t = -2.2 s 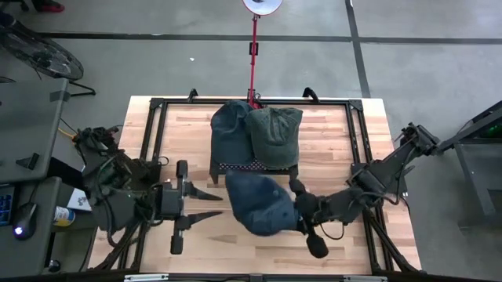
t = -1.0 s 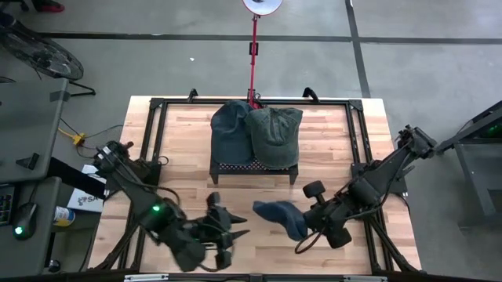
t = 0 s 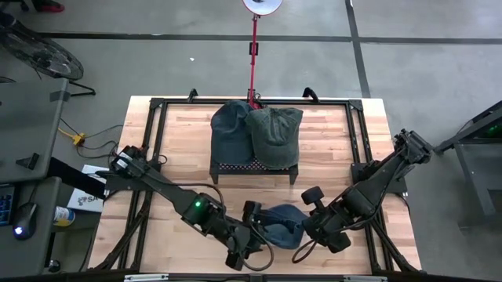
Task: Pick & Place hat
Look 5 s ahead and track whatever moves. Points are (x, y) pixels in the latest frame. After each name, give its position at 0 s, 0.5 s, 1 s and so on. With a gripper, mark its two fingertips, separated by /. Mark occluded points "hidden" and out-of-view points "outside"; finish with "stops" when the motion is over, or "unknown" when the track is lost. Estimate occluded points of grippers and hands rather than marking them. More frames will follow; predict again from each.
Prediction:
blue baseball cap: (282, 226) (279, 226) (277, 226) (277, 225) (258, 241) (243, 222) (232, 183) (224, 156) (223, 136) (226, 130) (228, 134)
robot's left gripper: (267, 232)/(262, 249) (267, 231)/(263, 248) (266, 230)/(263, 246) (264, 235)/(263, 237) (264, 239)/(264, 240) (252, 226)/(252, 228) (225, 185)/(225, 186) (210, 151)/(210, 152) (211, 119)/(210, 120) (210, 113)/(209, 115) (220, 114)/(219, 116)
robot's right gripper: (313, 224)/(313, 224) (310, 224)/(310, 224) (307, 226)/(307, 226) (307, 224)/(307, 224) (311, 228)/(309, 224) (312, 235)/(309, 224) (304, 227)/(302, 216) (288, 209)/(288, 198) (272, 187)/(275, 177) (266, 175)/(270, 166) (264, 168)/(268, 159)

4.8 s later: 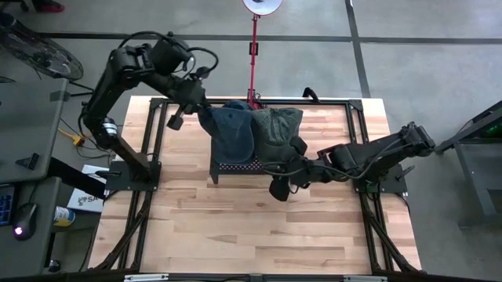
robot's left gripper: (214, 114)/(214, 115) (224, 114)/(224, 115) (236, 105)/(236, 106) (241, 105)/(241, 107) (246, 104)/(245, 106) (246, 104)/(245, 106) (245, 104)/(245, 106) (245, 97)/(242, 107) (236, 71)/(236, 84) (225, 65)/(227, 79) (223, 68)/(226, 82)
robot's right gripper: (264, 169)/(268, 160) (264, 167)/(268, 158) (263, 163)/(267, 154) (252, 146)/(256, 136) (246, 123)/(250, 114) (243, 118)/(247, 110) (244, 120)/(249, 112) (245, 121)/(250, 113) (245, 121)/(250, 113) (246, 121)/(250, 113) (251, 120)/(255, 112)

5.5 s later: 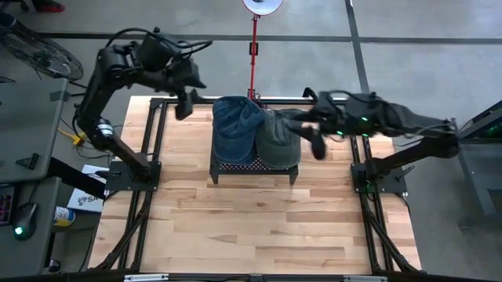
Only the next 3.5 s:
robot's left gripper: (206, 88)/(208, 100) (184, 113)/(181, 126) (184, 132)/(183, 143) (193, 136)/(193, 145) (200, 136)/(201, 144) (200, 139)/(202, 147) (200, 139)/(202, 147) (198, 134)/(201, 141)
robot's right gripper: (283, 127)/(286, 118) (311, 146)/(314, 137) (315, 165)/(312, 156) (326, 158)/(324, 150) (323, 160)/(321, 152) (317, 165)/(315, 158) (315, 166)/(314, 159) (315, 162)/(315, 154)

